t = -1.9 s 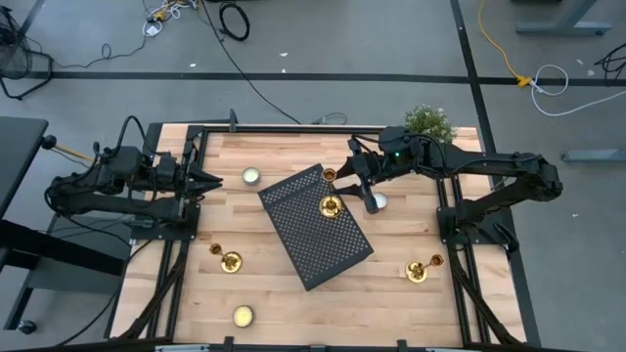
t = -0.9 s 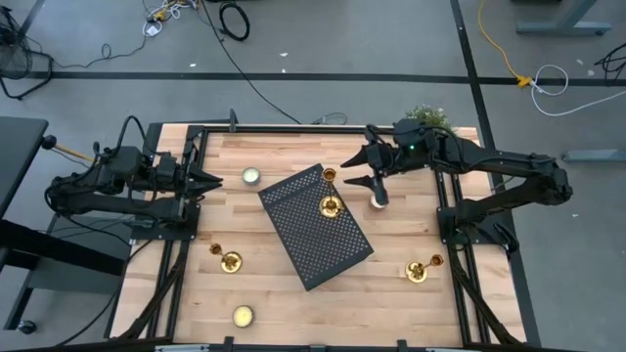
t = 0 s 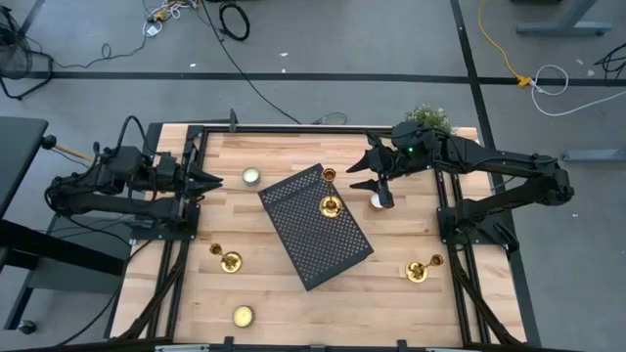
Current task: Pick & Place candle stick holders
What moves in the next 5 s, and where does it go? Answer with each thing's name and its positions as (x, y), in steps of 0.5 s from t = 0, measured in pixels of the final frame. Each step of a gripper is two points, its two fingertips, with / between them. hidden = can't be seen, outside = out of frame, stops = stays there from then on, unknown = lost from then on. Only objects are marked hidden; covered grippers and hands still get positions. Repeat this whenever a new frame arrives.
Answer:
robot's right gripper: (349, 187)/(347, 173) (353, 190)/(350, 176) (359, 198)/(357, 186) (361, 197)/(360, 185) (365, 204)/(364, 192) (370, 202)/(371, 191) (375, 205)/(378, 187) (376, 208)/(380, 188) (375, 208)/(379, 187) (377, 200)/(381, 180) (378, 201)/(383, 180)

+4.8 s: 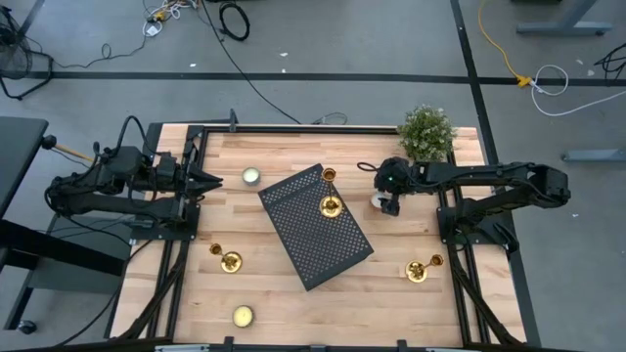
white candle in amber glass: (378, 201) (378, 201) (378, 201) (378, 201) (378, 201) (378, 201) (378, 201) (378, 199) (378, 196) (379, 192) (382, 189)
robot's right gripper: (377, 199)/(382, 178) (378, 203)/(384, 183) (376, 208)/(379, 187) (375, 210)/(378, 190) (374, 212)/(376, 192) (374, 213)/(376, 193) (374, 211)/(376, 194) (374, 211)/(376, 194) (376, 210)/(378, 194) (374, 201)/(376, 184) (376, 197)/(378, 179)

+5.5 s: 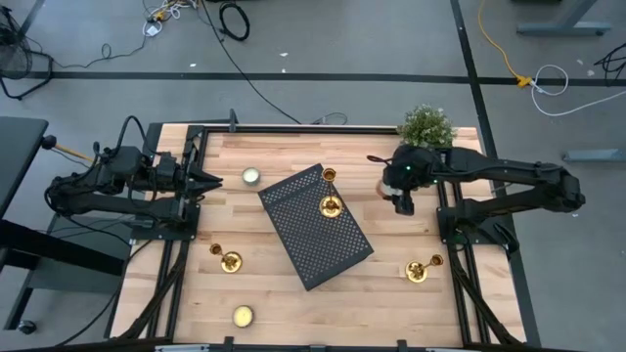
white candle in amber glass: (387, 189) (393, 200) (386, 218) (374, 244) (357, 259) (340, 273) (328, 274) (315, 267) (310, 264) stops
robot's right gripper: (382, 199)/(383, 179) (389, 212)/(386, 192) (386, 231)/(379, 210) (380, 258)/(369, 237) (362, 279)/(350, 257) (351, 290)/(338, 267) (332, 288)/(319, 264) (318, 277)/(308, 254) (314, 276)/(305, 254) (313, 269)/(305, 247) (314, 269)/(305, 248)

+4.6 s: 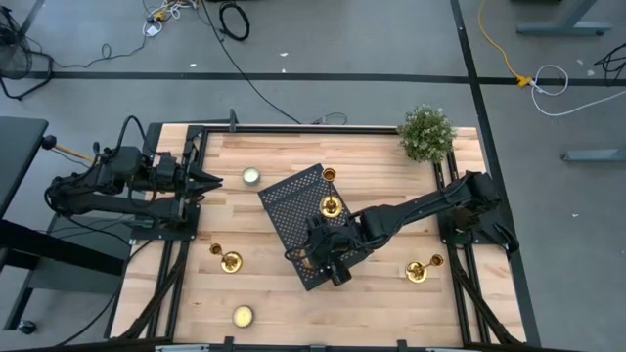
robot's right gripper: (315, 269)/(306, 248) (313, 270)/(304, 248) (311, 269)/(303, 248) (311, 268)/(302, 243) (318, 263)/(308, 237) (338, 258)/(327, 231) (357, 254)/(347, 228) (375, 244)/(367, 218) (393, 240)/(385, 215) (409, 252)/(397, 227) (416, 252)/(404, 227)

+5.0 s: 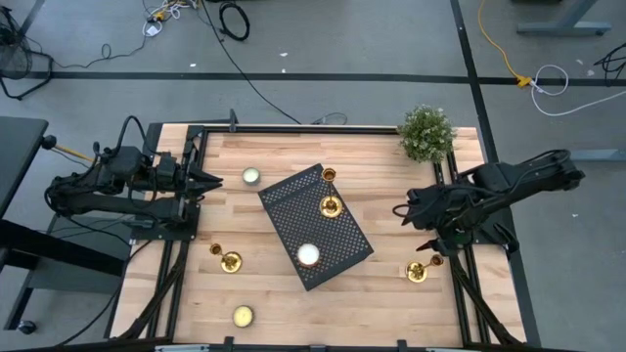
robot's right gripper: (416, 252)/(404, 227) (440, 266)/(423, 242) (441, 272)/(422, 248) (442, 277)/(423, 253) (437, 275)/(421, 250) (439, 273)/(423, 249) (438, 272)/(424, 250) (437, 270)/(426, 253) (437, 269)/(428, 256) stops

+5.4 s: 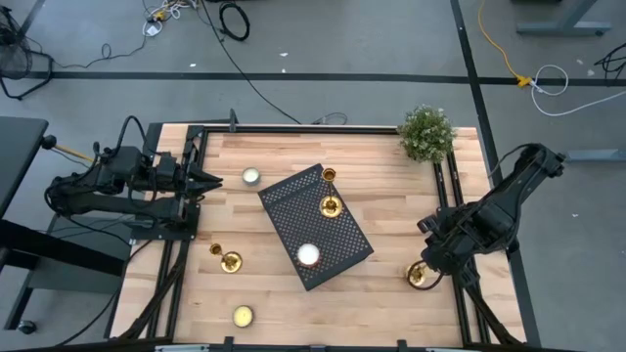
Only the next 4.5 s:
brass candlestick holder: (423, 269) (416, 262) (410, 254) (403, 249) (394, 244) (385, 239) (372, 234) (359, 228) (352, 227) (352, 225)
robot's right gripper: (434, 267)/(428, 258) (434, 257)/(428, 247) (426, 249)/(420, 239) (414, 243)/(409, 233) (407, 237)/(402, 227) (399, 234)/(394, 224) (384, 236)/(379, 226) (366, 227)/(362, 216) (356, 225)/(352, 215) (355, 226)/(351, 216)

